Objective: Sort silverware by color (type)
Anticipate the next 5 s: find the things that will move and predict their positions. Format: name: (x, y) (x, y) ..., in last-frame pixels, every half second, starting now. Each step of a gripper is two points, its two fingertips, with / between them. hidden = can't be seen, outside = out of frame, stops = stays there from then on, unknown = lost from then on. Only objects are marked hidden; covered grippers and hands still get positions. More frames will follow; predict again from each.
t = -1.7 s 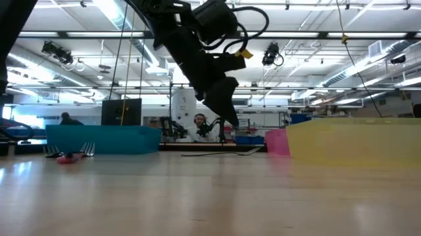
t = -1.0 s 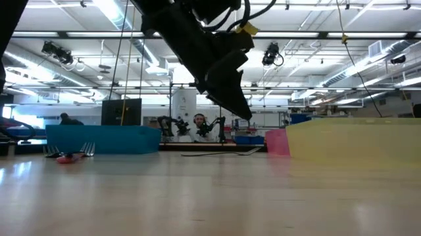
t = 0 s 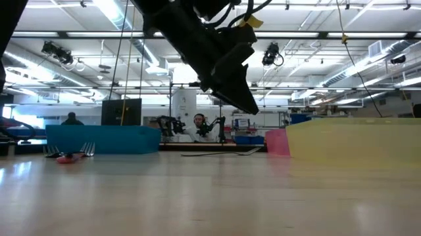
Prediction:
red-handled fork: hidden hidden (303, 54) (299, 53) (294, 52) (276, 65) (217, 83) (150, 102) (116, 117) hidden hidden
robot's left gripper: (252, 110)/(256, 110) (272, 83)/(278, 81) (280, 58)/(286, 54) (287, 41)/(293, 36) (287, 40)/(288, 39) (284, 47)/(284, 47) (229, 70)/(229, 71) (161, 98)/(162, 99) (125, 115)/(125, 116) (117, 123)/(117, 126) (120, 115)/(119, 117)
robot's right gripper: outside (350, 63)/(349, 63) (308, 59)/(309, 58) (297, 57)/(298, 55) (294, 56)/(296, 55) (292, 60)/(293, 59) (294, 64)/(294, 63) (293, 65)/(294, 64) (294, 67)/(294, 66) stops

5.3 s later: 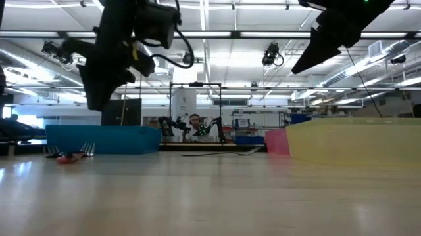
red-handled fork: (76, 155) (76, 155) (76, 155) (79, 155) (84, 154) (88, 154) stops
silver metal fork: (61, 153) (61, 153) (61, 153) (60, 153) (57, 152) (70, 142) (149, 92) (225, 48) (235, 48) stops
robot's left gripper: (98, 110)/(92, 109) (83, 117)/(73, 117) (54, 142)/(42, 143) (71, 151)/(58, 153) (67, 161)/(55, 163) (68, 149)/(66, 149) (151, 101)/(151, 102) (231, 43)/(231, 43) (240, 51)/(240, 51) stops
robot's right gripper: (294, 72)/(294, 71) (295, 73)/(295, 72) (293, 73)/(294, 73) (293, 74)/(293, 73) (293, 74)/(294, 74) (292, 73)/(293, 73) (277, 59)/(278, 60) (258, 40)/(259, 41) (243, 32)/(245, 33) (241, 31)/(247, 32) (235, 35)/(238, 36)

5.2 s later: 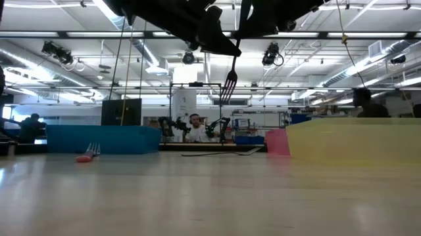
silver metal fork: (237, 48) (267, 45) (312, 64) (378, 82) hidden hidden hidden hidden hidden hidden hidden
robot's left gripper: (238, 54)/(238, 54) (224, 69)/(225, 70) (204, 82)/(207, 84) (203, 82)/(205, 85) (203, 82)/(205, 85) (203, 82)/(205, 85) (208, 81)/(210, 84) (213, 84)/(215, 87) (221, 78)/(222, 80) (225, 70)/(227, 71) (224, 70)/(225, 72)
robot's right gripper: (237, 37)/(238, 37) (266, 36)/(266, 36) (308, 61)/(308, 61) (371, 79)/(371, 79) (391, 101)/(391, 101) (375, 107)/(374, 105) (382, 88)/(384, 91) outside outside outside outside

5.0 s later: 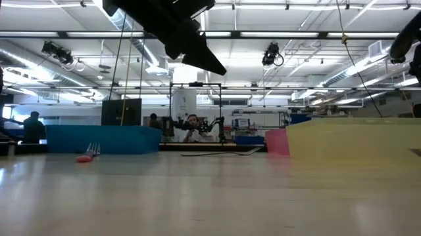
teal-handled fork: (418, 152) (407, 123) (364, 95) (321, 68) (294, 109) hidden hidden hidden hidden hidden hidden
robot's left gripper: (224, 70)/(225, 72) (223, 74)/(223, 76) (214, 84)/(215, 88) (204, 95)/(205, 98) (201, 99)/(201, 102) (198, 100)/(199, 103) (196, 103)/(197, 105) (215, 106)/(217, 107) (219, 120)/(222, 120) (206, 117)/(207, 118) (191, 87)/(193, 87)
robot's right gripper: outside outside (324, 54)/(324, 54) (317, 66)/(317, 65) (303, 109)/(303, 109) (309, 125)/(310, 124) (306, 121)/(307, 119) (285, 110)/(287, 108) (279, 109)/(282, 108) (254, 101)/(256, 102) (229, 128)/(231, 128)

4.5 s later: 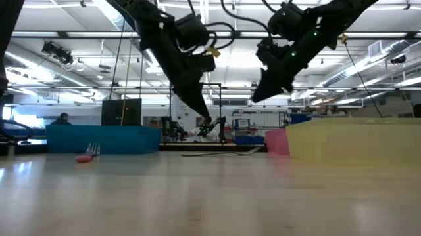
silver metal fork: (222, 153) (222, 153) (222, 153) (222, 153) (223, 153) (226, 153) (258, 131) (290, 110) (342, 106) (374, 115) hidden
robot's left gripper: (206, 117)/(207, 118) (191, 87)/(193, 87) (176, 87)/(177, 88) (176, 87)/(177, 88) (177, 87)/(178, 87) (176, 87)/(178, 87) (163, 95)/(163, 95) (153, 106)/(153, 107) (130, 127)/(129, 128) (134, 126)/(132, 127) (143, 117)/(141, 117)
robot's right gripper: (254, 101)/(256, 102) (229, 128)/(231, 128) (221, 147)/(222, 147) (218, 146)/(219, 146) (221, 155)/(222, 154) (223, 155)/(223, 155) (222, 127)/(222, 127) (280, 105)/(280, 105) (333, 108)/(333, 108) (357, 124)/(358, 124) (354, 123)/(355, 123)

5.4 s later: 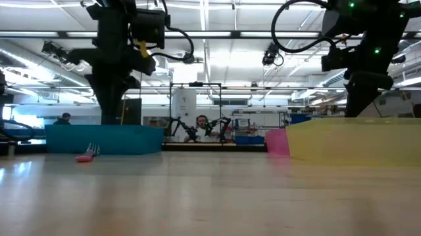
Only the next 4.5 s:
red-handled fork: (88, 154) (88, 154) (88, 154) (88, 154) (88, 154) (88, 154) (88, 154) (88, 154) (83, 155) (66, 155)
robot's left gripper: (113, 116)/(108, 115) (103, 113)/(95, 111) (89, 127)/(81, 125) (105, 133)/(105, 133) (99, 136)/(105, 137) (97, 137)/(104, 138) (99, 137)/(109, 138) (89, 147)/(99, 148) (77, 162)/(88, 164) (80, 159)/(81, 159)
robot's right gripper: (348, 121)/(348, 120) (328, 112)/(329, 111) (318, 106)/(319, 107) (309, 99)/(310, 100) (319, 105)/(320, 107) (329, 96)/(329, 99) (336, 94)/(335, 99) (354, 84)/(352, 90) (355, 81)/(353, 87) (354, 81)/(352, 87)

